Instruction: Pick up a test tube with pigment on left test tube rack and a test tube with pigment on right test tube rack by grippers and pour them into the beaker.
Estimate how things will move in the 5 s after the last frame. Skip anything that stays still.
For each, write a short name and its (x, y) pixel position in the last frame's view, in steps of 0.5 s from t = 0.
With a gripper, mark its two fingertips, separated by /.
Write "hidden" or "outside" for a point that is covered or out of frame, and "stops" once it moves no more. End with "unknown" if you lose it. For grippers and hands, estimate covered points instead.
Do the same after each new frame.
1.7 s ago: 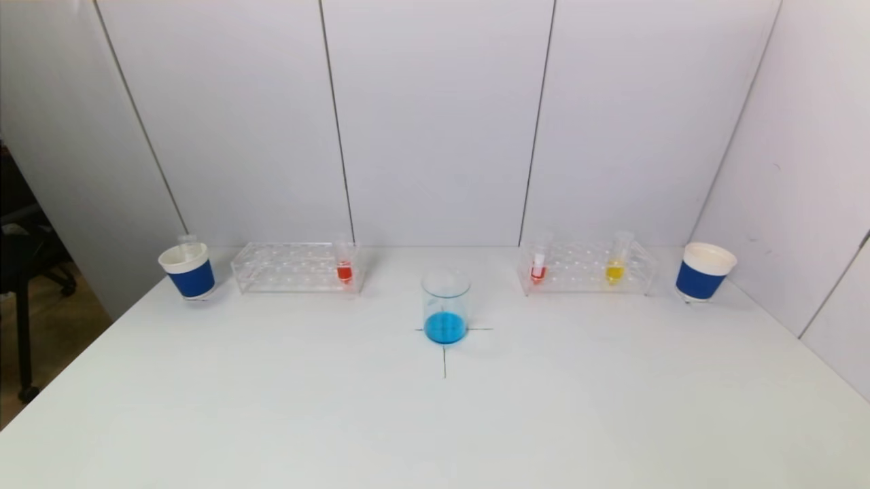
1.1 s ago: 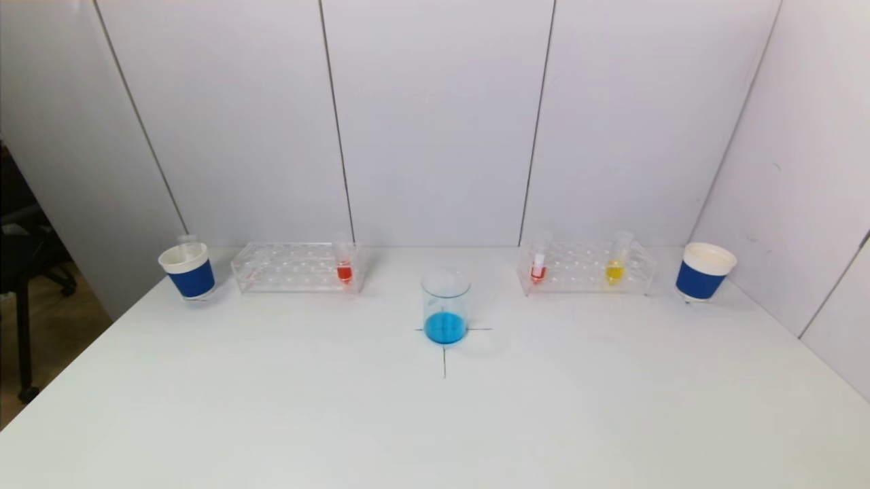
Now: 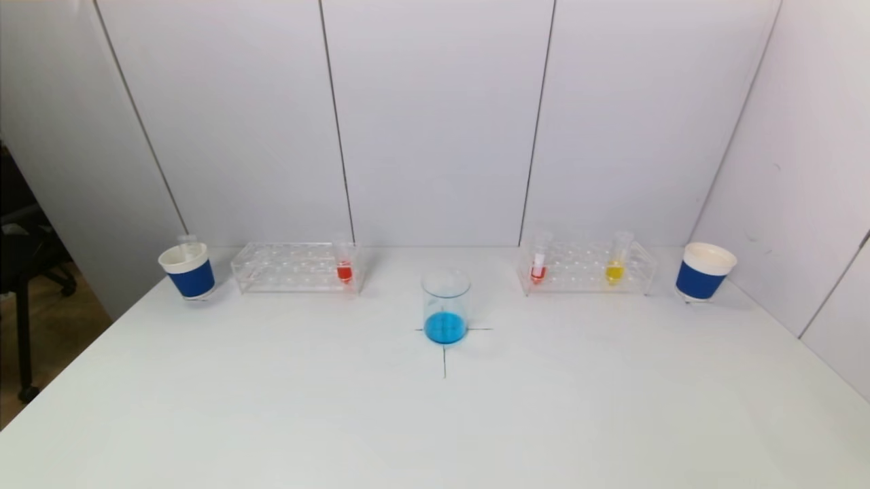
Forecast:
robot's right gripper: outside outside (785, 222)/outside (716, 213)/(798, 215) (673, 220)/(744, 223) (648, 226)/(711, 230) (637, 231)/(697, 234) (634, 232)/(693, 235) (629, 232)/(687, 235) (621, 232)/(677, 235) (614, 234)/(669, 236)

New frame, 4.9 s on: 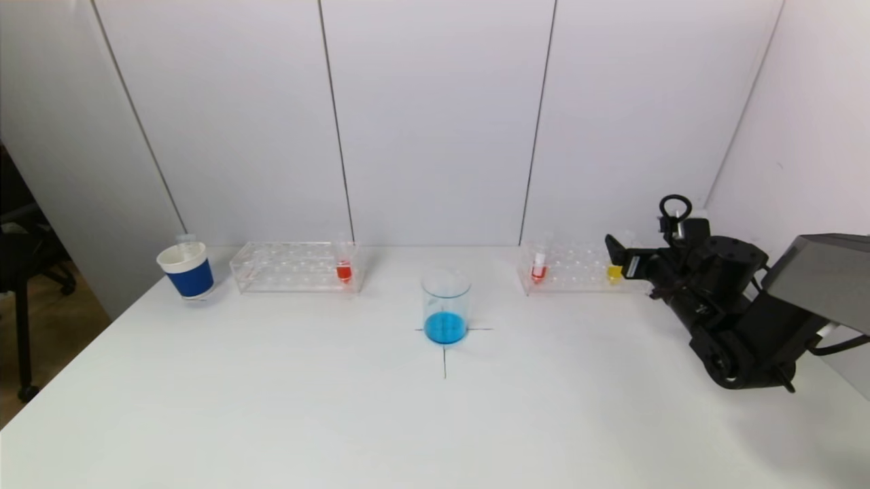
robot's right gripper: (615, 233)/(670, 235) (613, 235)/(667, 237) (610, 236)/(663, 238) (608, 235)/(662, 237) (608, 234)/(661, 237) (605, 235)/(658, 237) (602, 235)/(655, 237) (603, 234)/(656, 236) (602, 233)/(655, 234) (602, 233)/(655, 234) (615, 234)/(643, 235)

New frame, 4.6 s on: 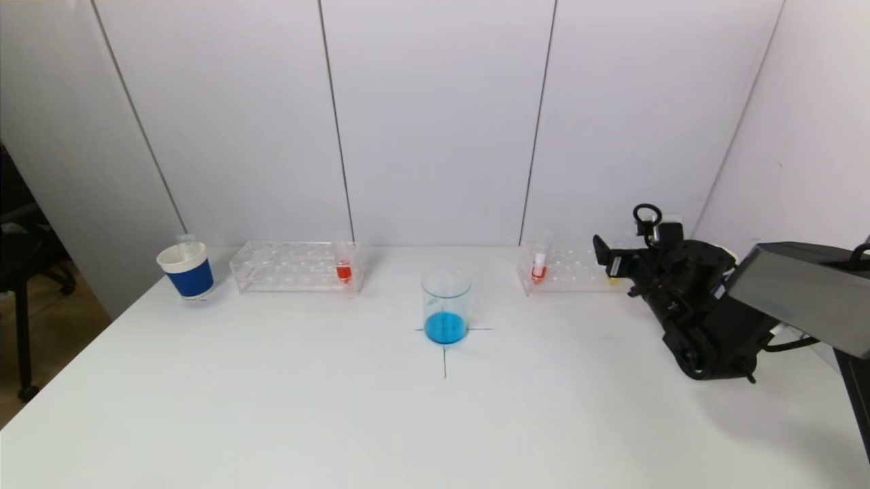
test tube with yellow pigment: (618, 259) (621, 259) (621, 259) (622, 258) (628, 247) (638, 227) (647, 206) (650, 182) (619, 156) (567, 152) (526, 168)
robot's right gripper: (603, 233)/(655, 234) (620, 234)/(639, 234) (622, 234)/(636, 235) (623, 233)/(636, 233) (631, 223)/(645, 223) (640, 208)/(655, 208) (649, 187)/(664, 187) (652, 151)/(668, 151) (617, 118)/(633, 116) (558, 109)/(573, 106) (512, 138)/(525, 131)

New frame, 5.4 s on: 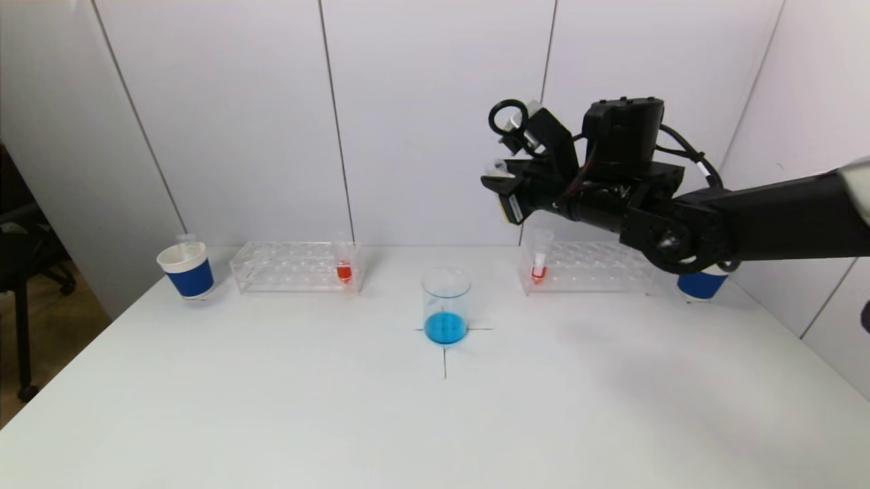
test tube with yellow pigment: (504, 192) (499, 206) (495, 194) (490, 199) (482, 202) (477, 206) (474, 212) (469, 219) (462, 229) (459, 234) (459, 236)
robot's right gripper: (488, 169)/(500, 159) (477, 182)/(486, 170) (476, 170)/(484, 158) (468, 176)/(476, 164) (460, 187)/(466, 174) (457, 198)/(462, 184) (458, 209)/(462, 195) (456, 216)/(459, 203) (447, 229)/(449, 215) (443, 237)/(444, 224) (445, 237)/(447, 224)

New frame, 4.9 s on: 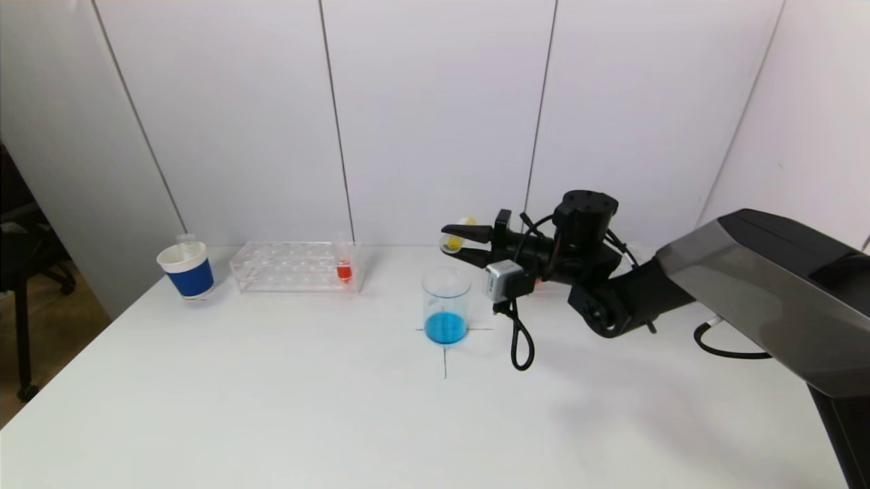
test tube with yellow pigment: (459, 235) (459, 238) (464, 238) (462, 235) (458, 228) (456, 227) (454, 225) (451, 228) (449, 226) (467, 176) (514, 119)
robot's right gripper: (444, 238)/(446, 224) (446, 238)/(447, 225) (449, 241)/(450, 228) (449, 238)/(450, 226) (447, 233)/(447, 222) (443, 233)/(444, 222) (443, 231)/(443, 221) (443, 231)/(444, 220) (435, 229)/(437, 216) (442, 163)/(452, 148) (494, 78)/(511, 69)

